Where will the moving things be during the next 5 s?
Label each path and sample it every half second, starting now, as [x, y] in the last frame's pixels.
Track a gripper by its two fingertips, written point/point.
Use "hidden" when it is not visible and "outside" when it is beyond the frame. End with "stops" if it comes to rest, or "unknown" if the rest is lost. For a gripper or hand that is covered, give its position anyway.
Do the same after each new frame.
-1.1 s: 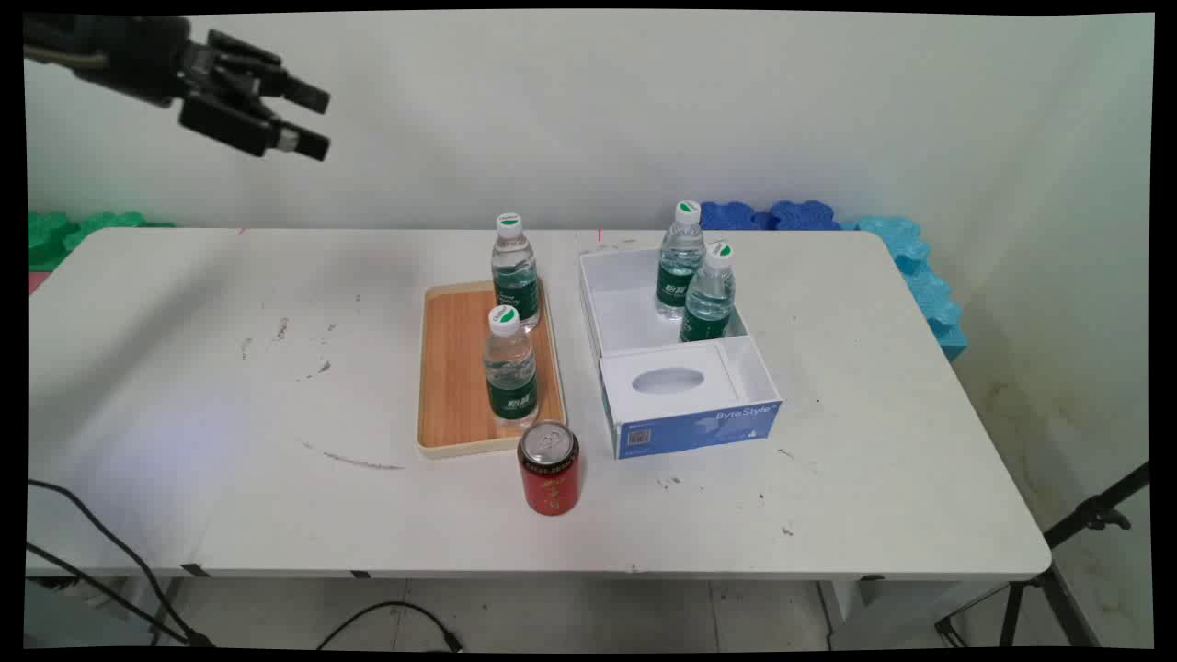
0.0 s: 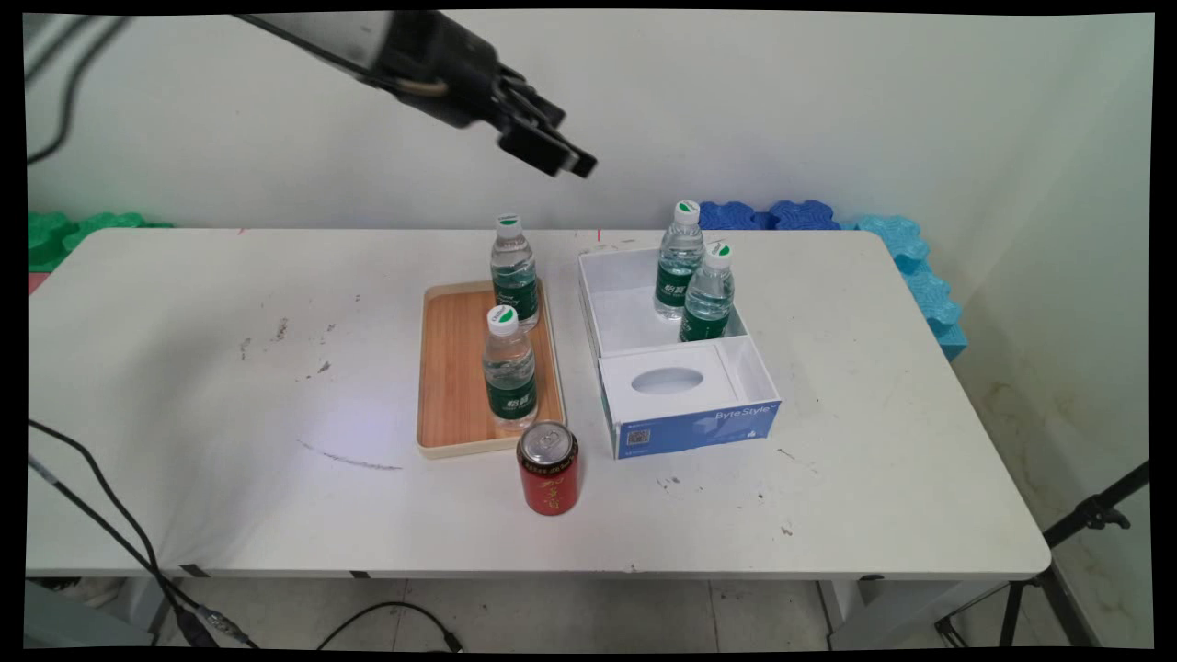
water bottle with green label: [679, 265] [679, 265] [679, 265] [679, 265] [679, 265] [679, 264] [679, 257] [666, 212] [593, 171] [482, 199] [420, 252]
black robot gripper: [592, 167]/[563, 118] [630, 207]/[603, 159] [656, 239]/[634, 192] [672, 256]/[654, 210] [685, 264]/[667, 218] [693, 266]/[677, 224] [695, 255]/[683, 226] [679, 207]/[668, 181] [601, 165]/[593, 140] [483, 194]/[481, 166] [419, 247]/[421, 216]

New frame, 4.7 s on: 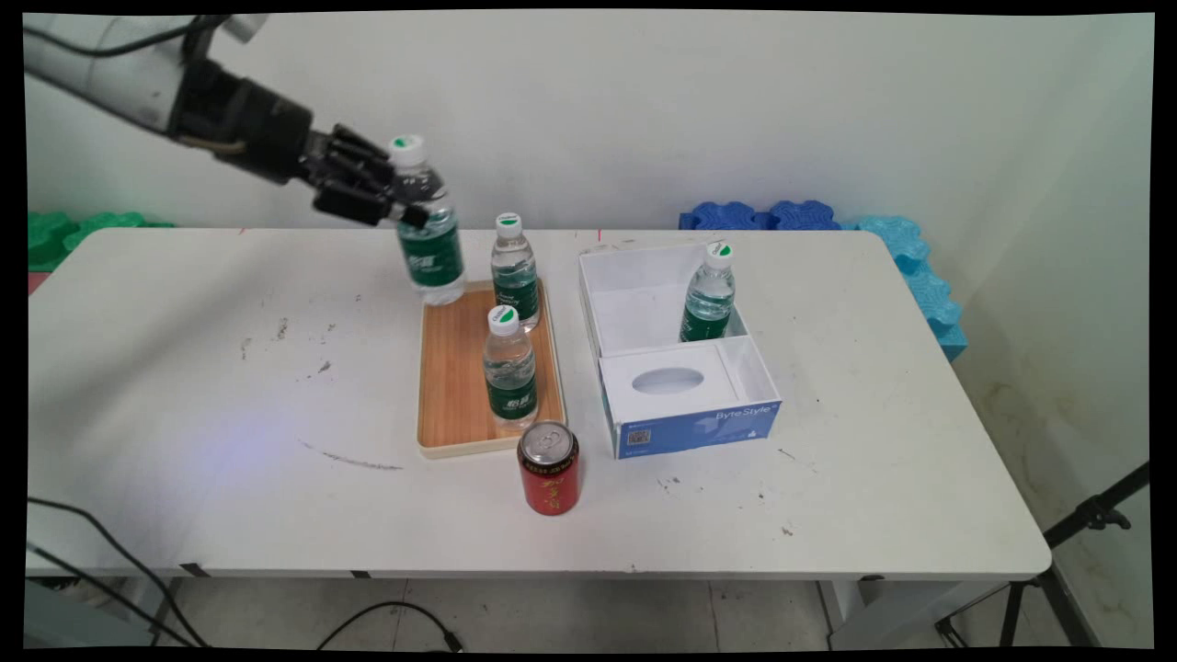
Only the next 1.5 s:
water bottle with green label: [427, 224] [414, 277] [417, 326] [431, 355]
black robot gripper: [425, 219]/[425, 188] [414, 272]/[417, 240] [418, 320]/[423, 289] [434, 352]/[439, 321]

